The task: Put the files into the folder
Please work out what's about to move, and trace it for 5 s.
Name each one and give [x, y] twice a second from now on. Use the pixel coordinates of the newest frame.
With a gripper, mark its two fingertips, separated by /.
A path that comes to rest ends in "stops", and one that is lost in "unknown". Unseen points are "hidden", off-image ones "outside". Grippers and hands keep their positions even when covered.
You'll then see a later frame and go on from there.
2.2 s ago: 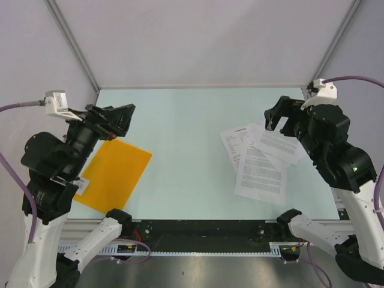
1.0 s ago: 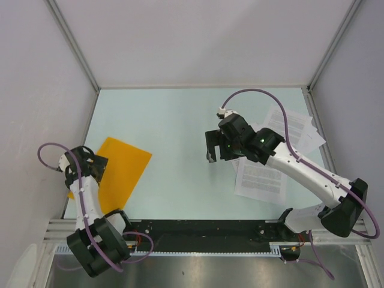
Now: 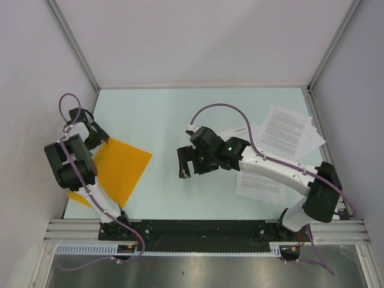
orange folder: [111, 176] [123, 179] [136, 177] [153, 165] [170, 159] [172, 160] stops
robot's left gripper: [93, 154]/[106, 143] [103, 159]/[116, 148] [119, 157]/[128, 145] [130, 148]/[139, 136] [140, 154]/[153, 142] [131, 160]/[149, 152] [134, 159]/[151, 150] [140, 168]/[155, 158] [146, 176]/[158, 164] [150, 179]/[163, 168] [150, 180]/[163, 168]
robot's right gripper: [181, 176]/[200, 171] [160, 176]/[178, 176] [154, 166]/[171, 169] [167, 142]/[181, 147] [185, 139]/[202, 141] [180, 170]/[197, 171] [157, 189]/[168, 196] [160, 182]/[168, 192] [164, 182]/[172, 193] [168, 179]/[174, 190] [173, 181]/[177, 190]

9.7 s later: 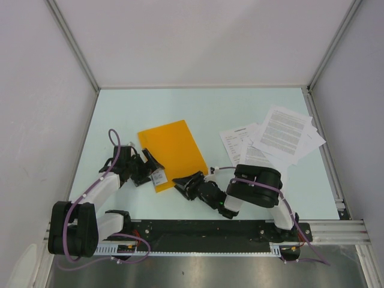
orange folder: [173, 156] [172, 155] [172, 154] [172, 154] [174, 154] [177, 155] [180, 149] [182, 148] [179, 152] [172, 154] [162, 151]
robot's left gripper: [150, 179]/[163, 168] [151, 178]/[163, 168] [141, 158]/[156, 149] [140, 118]/[157, 113] [143, 126]/[159, 121] [147, 134]/[162, 129] [143, 126]/[160, 118] [142, 139]/[152, 122] [146, 147]/[156, 132] [139, 152]/[139, 152] [117, 145]/[121, 144]
robot's right gripper: [174, 179]/[176, 184] [174, 177]/[176, 182] [174, 177]/[176, 182] [175, 175]/[177, 181] [176, 173]/[177, 179] [178, 170]/[180, 175] [182, 168]/[182, 168] [181, 168]/[181, 168] [173, 173]/[173, 173] [163, 186]/[174, 177] [170, 183]/[187, 172]

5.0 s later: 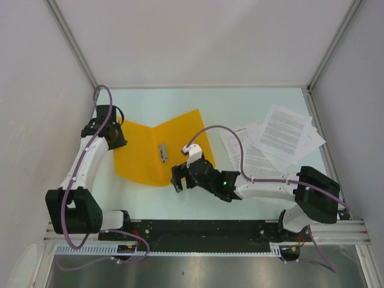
robot's left gripper: [116, 146]/[121, 144] [105, 137]/[126, 131] [141, 124]/[154, 116] [146, 142]/[153, 137] [144, 158]/[151, 153] [145, 158]/[151, 153] [146, 158]/[152, 153] [146, 158]/[152, 153] [148, 162]/[155, 158] [153, 170]/[158, 167] [154, 169]/[158, 166]
robot's right gripper: [172, 181]/[189, 171] [149, 165]/[164, 162] [142, 176]/[155, 174] [158, 160]/[167, 160] [166, 163]/[171, 164] [173, 162]/[177, 163] [163, 160]/[165, 161] [162, 159]/[162, 159] [163, 159]/[163, 159] [166, 160]/[166, 160] [168, 160]/[168, 160]

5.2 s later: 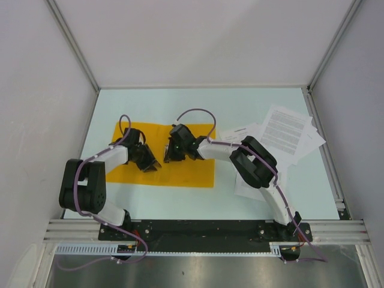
orange folder: [162, 155] [163, 155] [169, 155] [169, 154] [169, 154] [169, 154] [169, 154] [169, 154] [169, 154] [160, 155] [146, 157]
robot's left gripper: [156, 169]/[160, 166] [158, 168]/[162, 165] [158, 167]/[161, 164] [154, 168]/[160, 164] [151, 161]/[159, 155] [149, 162]/[161, 155] [151, 162]/[164, 155] [152, 166]/[166, 161] [155, 168]/[168, 164] [157, 165]/[170, 161] [160, 162]/[171, 158]
robot's right gripper: [168, 160]/[168, 160] [168, 160]/[168, 160] [172, 159]/[172, 159] [173, 157]/[173, 157] [159, 152]/[162, 152] [163, 136]/[170, 137] [167, 133]/[179, 133] [205, 150]/[222, 151] [206, 160]/[220, 159] [205, 155]/[205, 155] [194, 154]/[194, 154]

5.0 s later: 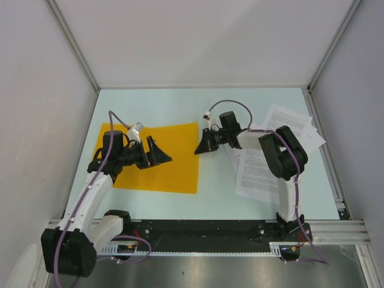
printed white paper sheet: [263, 170] [263, 170] [263, 170] [263, 170] [263, 171] [265, 172] [265, 171] [262, 169] [245, 164] [214, 153] [197, 155]
robot's left gripper: [160, 162]/[171, 158] [170, 155]/[181, 151] [216, 179]/[231, 181] [234, 181]/[248, 183] [236, 177]/[251, 179] [240, 182]/[253, 181] [243, 186]/[251, 184] [244, 185]/[244, 185] [221, 172]/[221, 172] [196, 168]/[196, 168] [177, 171]/[177, 171]
robot's right gripper: [195, 153]/[195, 153] [206, 137]/[218, 140] [245, 162]/[262, 169] [255, 176]/[266, 184] [260, 178]/[269, 187] [259, 178]/[268, 187] [259, 178]/[268, 187] [254, 176]/[265, 187] [238, 174]/[251, 181] [231, 170]/[244, 176] [214, 167]/[227, 171]

